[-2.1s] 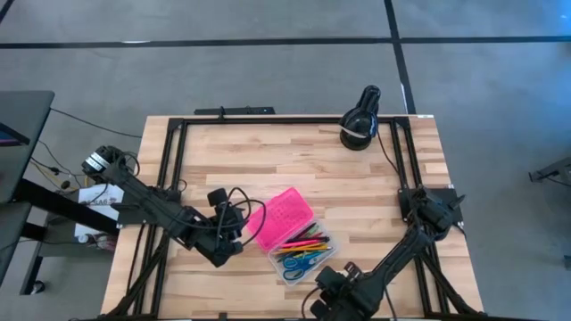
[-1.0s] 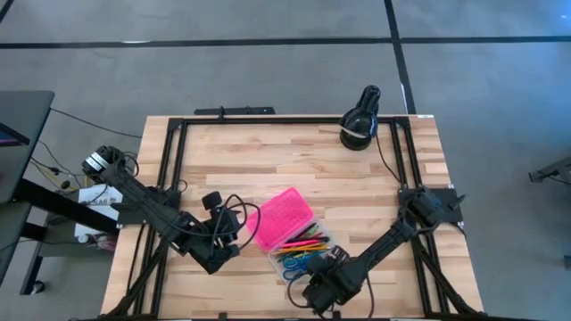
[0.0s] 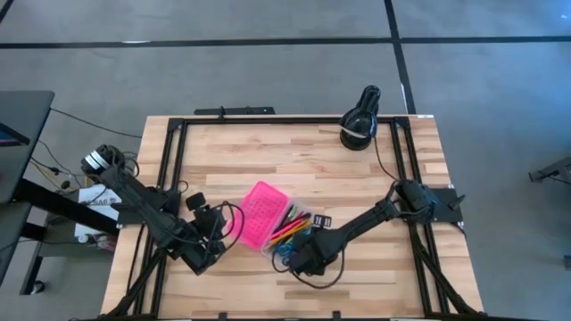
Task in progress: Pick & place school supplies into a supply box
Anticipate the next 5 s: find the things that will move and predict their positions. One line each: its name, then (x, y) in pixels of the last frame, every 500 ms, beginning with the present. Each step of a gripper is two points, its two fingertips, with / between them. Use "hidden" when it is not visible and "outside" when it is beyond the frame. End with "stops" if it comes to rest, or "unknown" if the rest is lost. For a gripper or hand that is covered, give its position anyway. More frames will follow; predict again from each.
robot's left gripper: (223, 211)/(227, 220) (212, 216)/(216, 224) (214, 216)/(218, 223) (217, 217)/(220, 225) (223, 216)/(225, 224) (229, 215)/(231, 223) (234, 218)/(236, 227) (240, 222)/(240, 231) (245, 220)/(246, 229) (250, 215)/(251, 224) (258, 224)/(259, 233)
robot's right gripper: (315, 245)/(316, 236) (311, 232)/(312, 225) (310, 234)/(310, 226) (309, 242)/(310, 235) (313, 248)/(315, 240) (312, 245)/(314, 238) (311, 242)/(313, 235) (307, 237)/(309, 230) (299, 231)/(300, 223) (295, 232)/(296, 225) (306, 231)/(307, 223)

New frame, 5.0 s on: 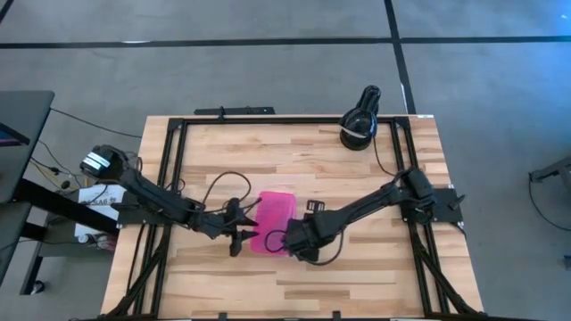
robot's left gripper: (258, 224)/(259, 233) (262, 222)/(263, 230) (244, 225)/(247, 232) (250, 231)/(252, 239) (253, 233)/(255, 241) (254, 233)/(256, 241) (254, 233)/(256, 241) (254, 233)/(256, 241) (254, 233)/(256, 241) (255, 232)/(257, 240) (262, 225)/(264, 233)
robot's right gripper: (306, 231)/(307, 223) (284, 228)/(285, 219) (282, 238)/(283, 230) (283, 231)/(284, 223) (286, 229)/(287, 222) (287, 224)/(288, 217) (287, 224)/(288, 216) (288, 225)/(289, 217) (289, 225)/(289, 218) (290, 217)/(291, 209) (295, 204)/(296, 196)

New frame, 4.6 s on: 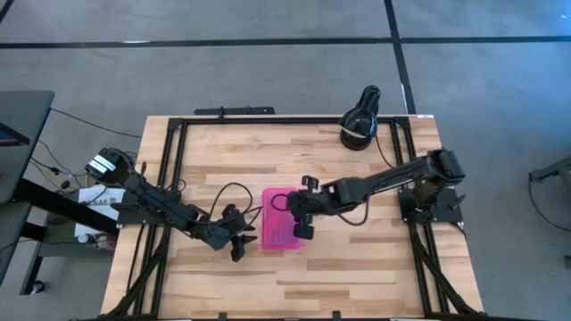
robot's left gripper: (256, 230)/(257, 238) (266, 219)/(267, 227) (249, 174)/(251, 186) (240, 169)/(240, 180) (221, 162)/(221, 173) (216, 170)/(216, 179) (210, 170)/(209, 179) (219, 179)/(219, 187) (223, 182)/(223, 190) (224, 186)/(223, 194) (223, 188)/(223, 198)
robot's right gripper: (290, 213)/(291, 205) (296, 200)/(298, 192) (318, 179)/(321, 170) (326, 184)/(326, 175) (346, 174)/(345, 165) (351, 175)/(351, 168) (354, 178)/(354, 172) (354, 176)/(355, 171) (354, 177)/(354, 172) (353, 178)/(354, 173) (353, 187)/(353, 180)

